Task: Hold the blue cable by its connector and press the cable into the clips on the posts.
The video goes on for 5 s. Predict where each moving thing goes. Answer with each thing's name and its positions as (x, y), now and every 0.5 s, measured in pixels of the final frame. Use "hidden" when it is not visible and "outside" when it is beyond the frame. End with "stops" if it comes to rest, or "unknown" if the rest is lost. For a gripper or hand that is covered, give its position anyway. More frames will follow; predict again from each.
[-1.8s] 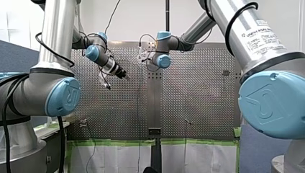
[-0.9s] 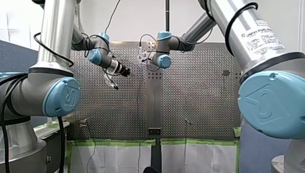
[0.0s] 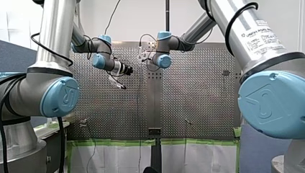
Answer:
blue cable: (139, 116) (139, 116) (138, 116) (137, 116) (137, 116) (136, 115) (130, 112) (129, 111) (126, 109) (118, 106) (111, 102)
robot's left gripper: (133, 72) (135, 74) (137, 74) (138, 74) (140, 81) (138, 82) (135, 71) (136, 69) (131, 68) (126, 68) (119, 62)

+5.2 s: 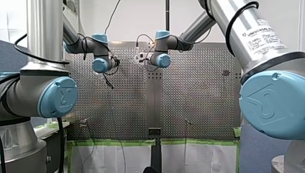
blue cable: (109, 100) (103, 97) (98, 92) (94, 89) (91, 87) (93, 87) (96, 87) (95, 88) (96, 89) (98, 92) (95, 92)
robot's left gripper: (116, 61) (110, 64) (103, 59) (95, 51) (98, 54) (97, 51) (96, 47) (97, 46) (97, 48) stops
robot's right gripper: (142, 57) (139, 54) (138, 53) (137, 53) (135, 48) (134, 46) (134, 44) (134, 43) (135, 43) (137, 44) (139, 45)

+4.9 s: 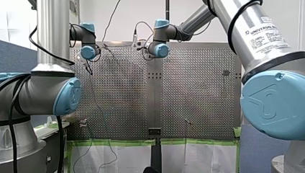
robot's left gripper: (97, 49) (97, 50) (96, 48) (96, 48) (97, 49) (97, 50) (97, 49) (94, 44) (92, 50) (94, 50) (101, 53)
robot's right gripper: (139, 45) (142, 45) (146, 46) (148, 46) (148, 47) stops

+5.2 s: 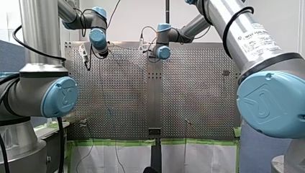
robot's left gripper: (104, 53) (101, 53) (102, 51) (100, 45) (102, 43) (103, 45) (103, 45) (104, 45) (109, 44) (112, 46) (112, 48)

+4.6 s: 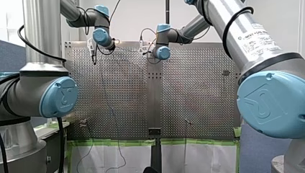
blue cable: (105, 93) (105, 93) (105, 93) (105, 93) (105, 93) (104, 93) (105, 93) (100, 93) (99, 92) (99, 89) (98, 87)
robot's left gripper: (112, 46) (112, 49) (112, 50) (114, 49) (115, 48) (118, 47) (118, 45) (123, 52) (127, 59) (130, 65) (133, 76)
robot's right gripper: (148, 51) (148, 51) (148, 51) (147, 51) (147, 51) (147, 51) (148, 52) (150, 60) (153, 69) (156, 75) (159, 82)

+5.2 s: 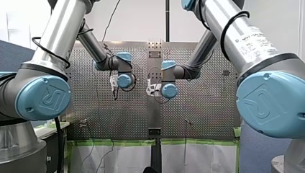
blue cable: (98, 86) (95, 82) (94, 79) (97, 80) (100, 80) (104, 81) (109, 81) (113, 82) (118, 84) (123, 85) (123, 85)
robot's left gripper: (133, 79) (137, 90) (143, 100) (151, 109) (155, 115) (159, 121) (163, 127) (166, 127) (173, 123) (177, 122) (179, 123)
robot's right gripper: (160, 90) (168, 109) (175, 117) (179, 118) (185, 123) (192, 125) (197, 126) (198, 128) (204, 124) (210, 125) (210, 125)

